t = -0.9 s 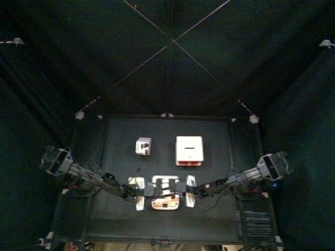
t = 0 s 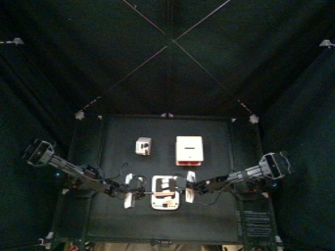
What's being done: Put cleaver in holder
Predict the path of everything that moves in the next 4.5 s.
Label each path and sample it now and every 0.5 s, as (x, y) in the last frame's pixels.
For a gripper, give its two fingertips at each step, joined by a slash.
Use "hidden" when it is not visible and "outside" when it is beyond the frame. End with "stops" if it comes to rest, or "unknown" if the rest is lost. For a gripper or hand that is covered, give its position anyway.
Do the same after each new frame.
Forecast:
toy cleaver: (160, 194) (144, 178) (133, 163) (128, 156) (129, 152) (132, 150) (134, 149) (136, 148) stops
robot's left gripper: (148, 193)/(147, 198) (135, 179)/(136, 183) (123, 165)/(126, 168) (119, 156)/(123, 158) (123, 154)/(127, 156) (128, 153)/(132, 155) (129, 151)/(133, 153) (130, 151)/(134, 152) (131, 150)/(135, 151) (130, 147)/(138, 149)
robot's right gripper: (176, 193)/(176, 184) (176, 186)/(177, 177) (182, 175)/(184, 167) (183, 171)/(185, 163) (180, 164)/(183, 157) stops

